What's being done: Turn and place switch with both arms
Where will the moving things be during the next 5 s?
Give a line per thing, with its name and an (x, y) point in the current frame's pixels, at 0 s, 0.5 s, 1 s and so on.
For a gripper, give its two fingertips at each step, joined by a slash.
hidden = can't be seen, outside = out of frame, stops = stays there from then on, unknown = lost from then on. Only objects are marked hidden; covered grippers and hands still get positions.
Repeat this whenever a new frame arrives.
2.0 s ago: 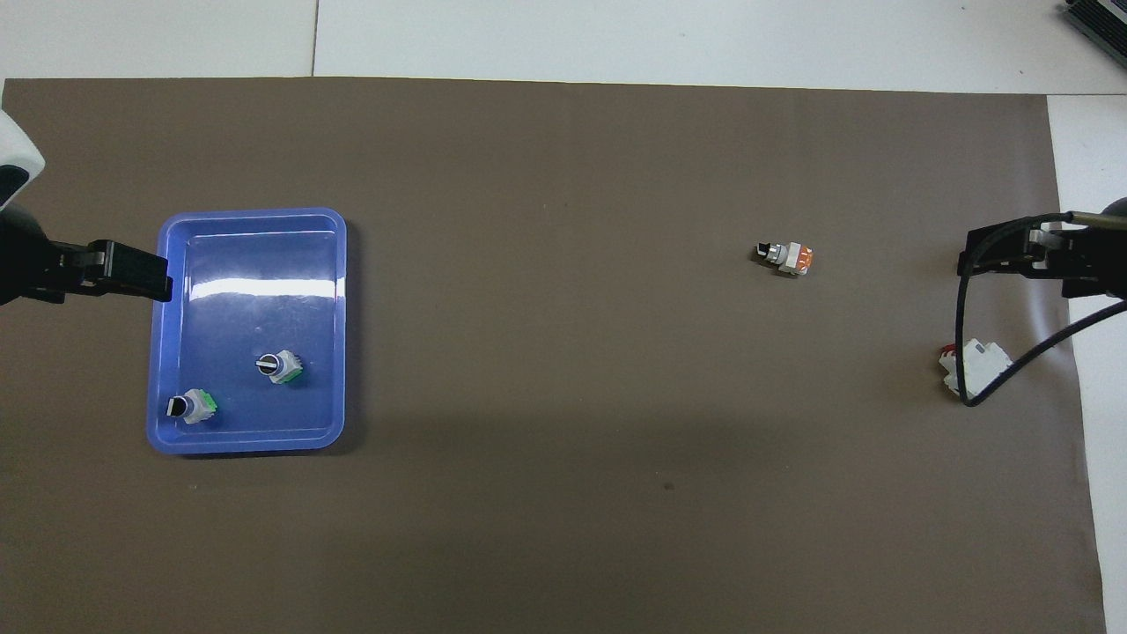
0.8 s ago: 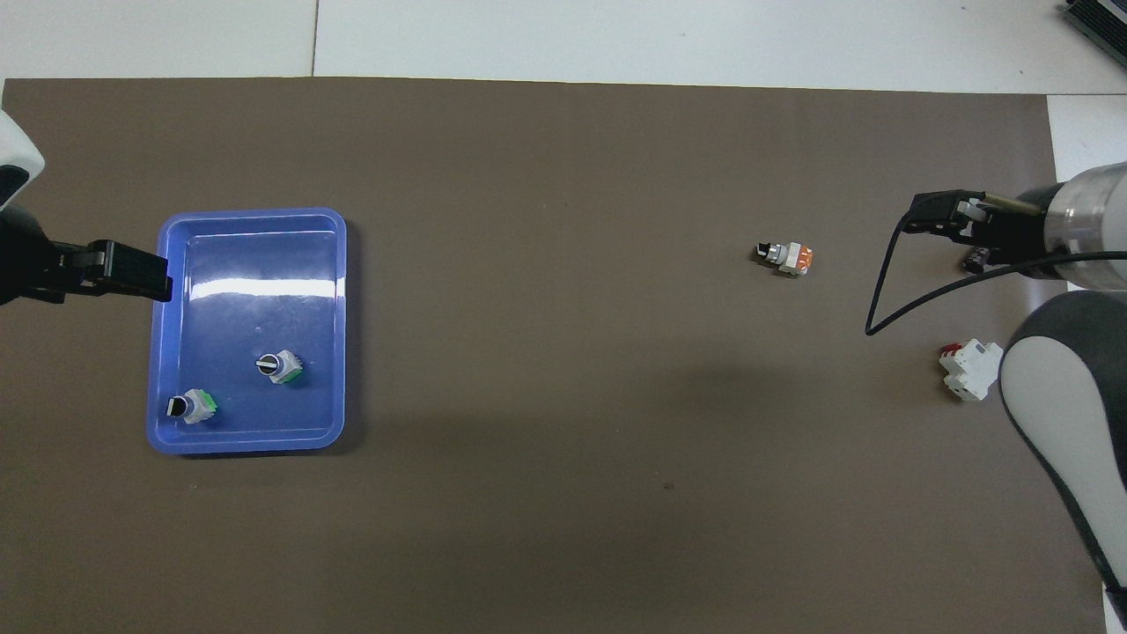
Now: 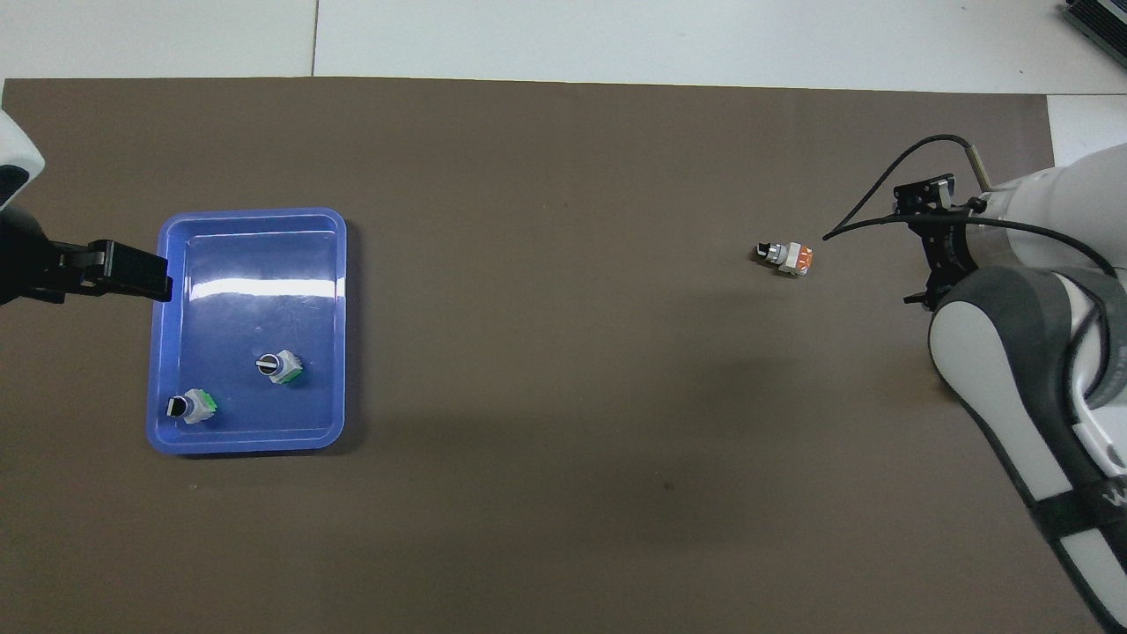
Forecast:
grey and orange selector switch with black knob: (784, 257) (784, 257) (784, 257) (782, 268) (766, 252) (667, 235) (550, 269) (489, 300) (446, 308) stops
robot's left gripper: (162, 289)/(61, 291) (162, 289)/(61, 291) (162, 289)/(60, 291) (162, 289)/(60, 291) (162, 289)/(60, 291) (164, 289)/(62, 290) (205, 323)/(103, 318) (272, 335)/(189, 350) (322, 308)/(268, 367) (347, 271)/(318, 330) (398, 261)/(379, 304)
robot's right gripper: (909, 300)/(887, 228) (831, 299)/(829, 237) (801, 309)/(802, 251) (782, 292)/(782, 263) (766, 275)/(766, 248) (665, 257)/(666, 223) (539, 297)/(538, 257) (482, 331)/(481, 288) (441, 335)/(444, 292) stops

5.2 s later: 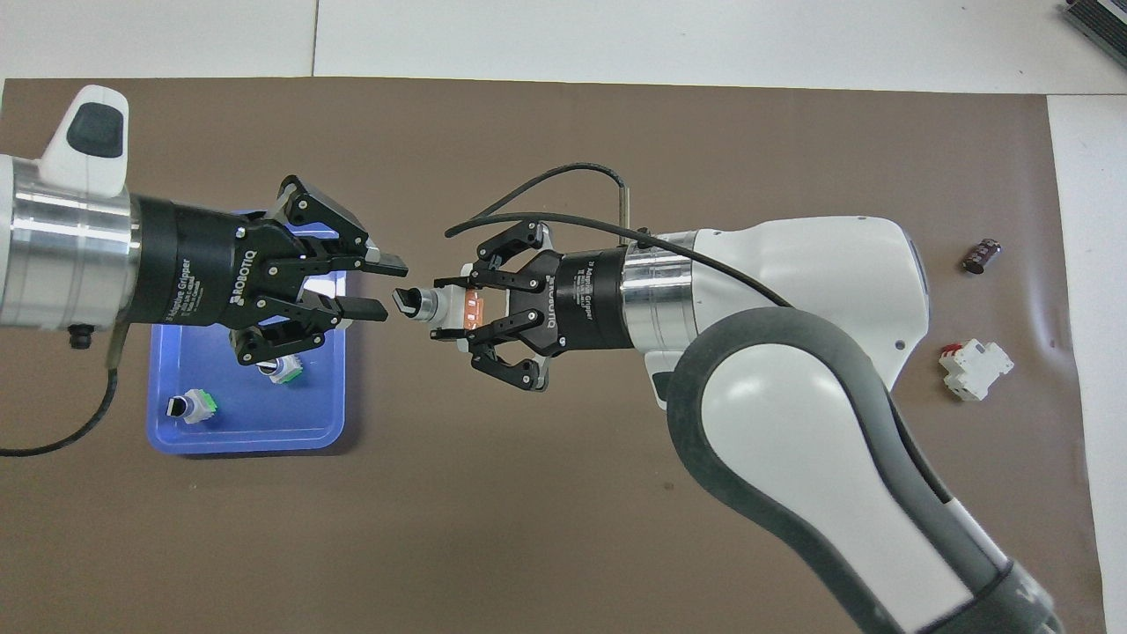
grey and orange selector switch with black knob: (442, 306) (442, 306) (444, 304) (449, 301) (447, 302) (446, 303) (443, 307) (438, 314) (433, 319) (428, 318) (407, 316)
robot's left gripper: (400, 266)/(381, 307) (407, 280)/(391, 314) (418, 277)/(406, 303) (414, 288)/(410, 297) (414, 290)/(409, 299) (412, 291)/(409, 301) (408, 294)/(408, 305) (402, 304)/(405, 313) (395, 314)/(401, 319) (395, 314)/(401, 319) (366, 309)/(372, 313)

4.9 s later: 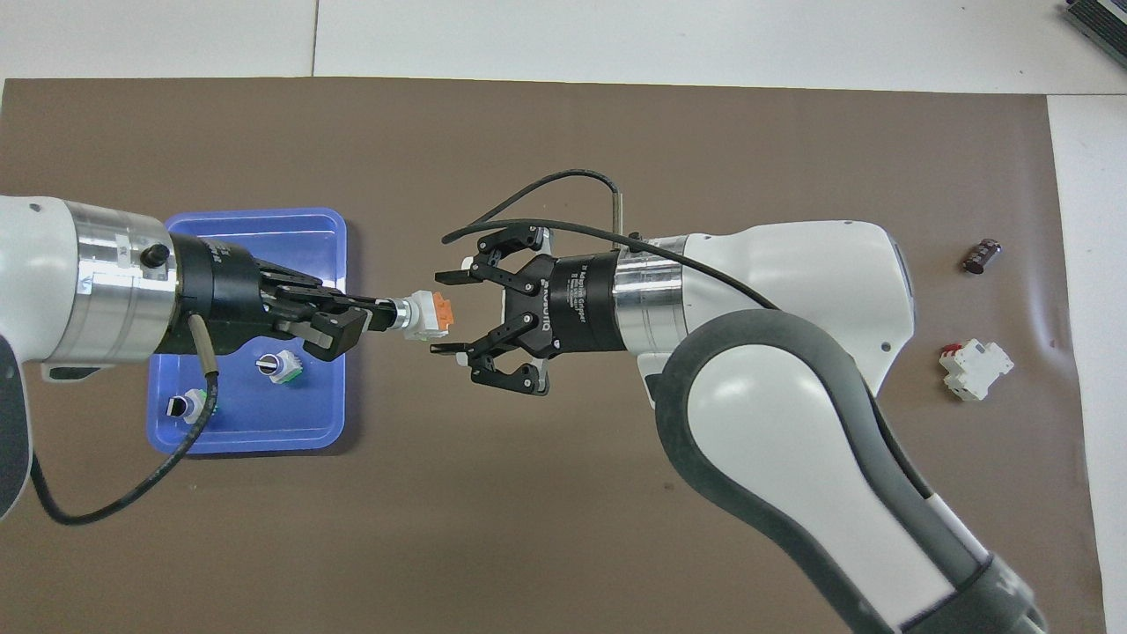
grey and orange selector switch with black knob: (412, 315) (392, 318) (370, 319) (353, 332) (327, 357) (268, 373) (220, 377) (219, 380) (239, 373) (221, 372) (204, 372)
robot's left gripper: (379, 312)/(385, 316) (357, 313)/(363, 318) (339, 310)/(343, 319) (321, 318)/(321, 328) (305, 344)/(300, 353) (254, 360)/(246, 365) (195, 374)/(187, 376) (204, 376)/(196, 377) (227, 367)/(207, 367) (166, 350)/(116, 344) (135, 371)/(62, 359)
robot's right gripper: (435, 347)/(440, 286) (490, 364)/(484, 267) (639, 313)/(591, 241) (816, 278)/(743, 249) (1026, 284)/(939, 271) (1086, 312)/(984, 304) (1102, 320)/(998, 311) (1106, 327)/(1000, 318) (1098, 339)/(993, 330) stops

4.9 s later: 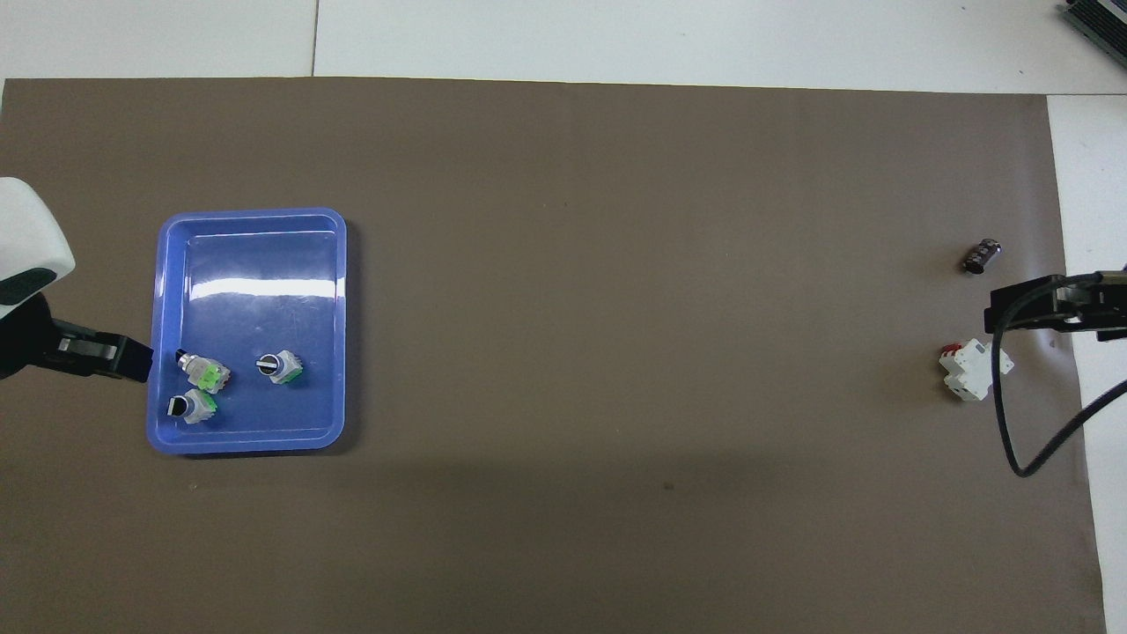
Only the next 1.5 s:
robot's left gripper: (139, 369)/(70, 358) (129, 364)/(25, 350) (136, 354)/(35, 344) (125, 342)/(25, 336)

